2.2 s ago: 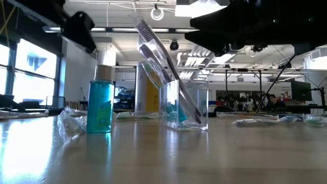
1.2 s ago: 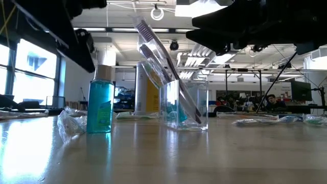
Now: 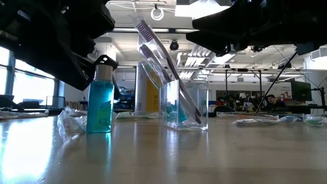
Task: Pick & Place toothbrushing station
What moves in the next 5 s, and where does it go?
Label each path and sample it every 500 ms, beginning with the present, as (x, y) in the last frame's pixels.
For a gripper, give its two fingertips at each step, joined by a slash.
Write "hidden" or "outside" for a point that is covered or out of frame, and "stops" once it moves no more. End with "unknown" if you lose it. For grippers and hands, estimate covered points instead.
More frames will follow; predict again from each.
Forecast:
blue mouthwash bottle: (101, 101) (101, 101) (101, 101) (101, 101) (91, 97) (81, 94) (91, 58) (115, 2) hidden hidden hidden
wrapped purple toothbrush: (73, 126) (73, 126) (73, 126) (73, 126) (60, 125) (48, 124) (43, 124) stops
robot's left gripper: (116, 99)/(83, 91) (119, 97)/(83, 90) (122, 105)/(84, 95) (120, 113)/(81, 104) (109, 114)/(82, 107) (94, 108)/(83, 104) (103, 93)/(95, 90) outside outside outside outside
robot's right gripper: (192, 25)/(186, 36) (192, 25)/(186, 36) (192, 25)/(186, 36) (192, 25)/(186, 36) (192, 25)/(186, 36) (193, 23)/(187, 35) (193, 20)/(187, 33) (201, 4)/(192, 16) outside outside outside

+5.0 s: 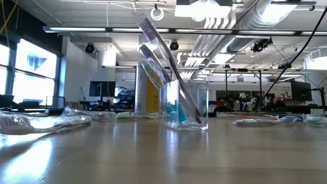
blue mouthwash bottle: hidden hidden hidden hidden hidden hidden (180, 5) (184, 23) (184, 45) (181, 61) (178, 77)
wrapped purple toothbrush: (171, 70) (171, 70) (171, 70) (171, 70) (171, 70) (171, 70) (171, 70) (171, 70) (169, 70) (164, 70) (162, 69)
robot's left gripper: outside outside outside outside outside outside outside (186, 23)/(187, 19) (194, 57)/(194, 54) (189, 69)/(189, 67) (181, 76)/(182, 74)
robot's right gripper: outside outside outside outside outside outside outside/(204, 1) outside outside outside outside

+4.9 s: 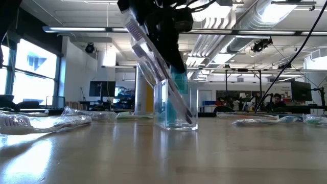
blue mouthwash bottle: (178, 73) (178, 93) (178, 96) (178, 96) (178, 96) (178, 96) (178, 96) (178, 98) (178, 100) stops
robot's left gripper: (181, 75)/(182, 73) (182, 86)/(182, 85) (179, 91)/(179, 89) (178, 92)/(178, 90) (178, 92)/(178, 90) (178, 92)/(178, 90) (178, 92)/(178, 90) (175, 96)/(176, 91) (179, 85)/(180, 79) (173, 59)/(173, 50) (111, 31)/(105, 16)

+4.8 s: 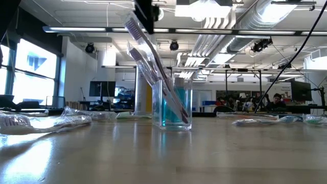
wrapped purple toothbrush: (43, 124) (43, 124) (43, 124) (43, 124) (44, 124) (47, 123) (51, 123) (46, 120) (29, 89) (91, 9) hidden
robot's left gripper: (148, 34)/(146, 20) (54, 6)/outside (37, 39)/outside (53, 95)/(10, 89) (36, 111)/outside (62, 110)/(20, 110) (62, 133)/(22, 133) (36, 142)/(32, 142) (26, 76)/(26, 76) outside outside
robot's right gripper: outside outside outside outside/(222, 4) (209, 4)/(216, 9) (200, 12)/(206, 18) (201, 11)/(205, 19) (201, 11)/(205, 19) (201, 12)/(206, 19) (203, 17)/(207, 23) outside

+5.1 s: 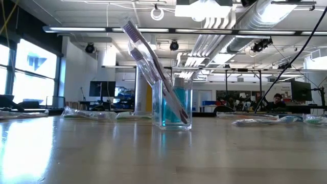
wrapped purple toothbrush: hidden hidden hidden hidden (186, 2) (188, 4) (185, 13) (177, 29) (174, 58) (174, 74) (174, 77)
robot's left gripper: outside outside outside outside outside outside outside outside (119, 10)/(118, 7) (97, 10)/(93, 5) (78, 12)/(73, 7)
robot's right gripper: outside outside outside outside outside outside outside outside (166, 34)/(167, 34) (165, 52)/(166, 54) (170, 49)/(174, 54)

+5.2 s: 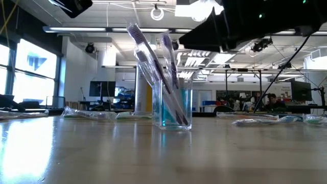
wrapped purple toothbrush: (174, 77) (165, 79) stops
wrapped orange toothbrush: (247, 116) (247, 116) (247, 116) (247, 116) (247, 116) (235, 98) (215, 67) (196, 36) (169, 47) (162, 45) (162, 71)
robot's left gripper: (73, 9)/(67, 3) (74, 13)/(68, 8) (70, 52)/(64, 50) (75, 55)/(68, 53) (78, 53)/(71, 50) (79, 57)/(72, 55) (68, 71)/(59, 70) (60, 69)/(49, 67) (62, 66)/(51, 64) (47, 82)/(35, 80) (44, 81)/(31, 79)
robot's right gripper: (179, 42)/(184, 47) (210, 45)/(216, 50) (223, 81)/(231, 83) (225, 105)/(234, 104) (228, 121)/(236, 119) (231, 122)/(232, 121) (209, 90)/(210, 90) (186, 8)/(186, 9) (163, 22)/(163, 23) (156, 21)/(156, 21) (152, 47)/(152, 47)

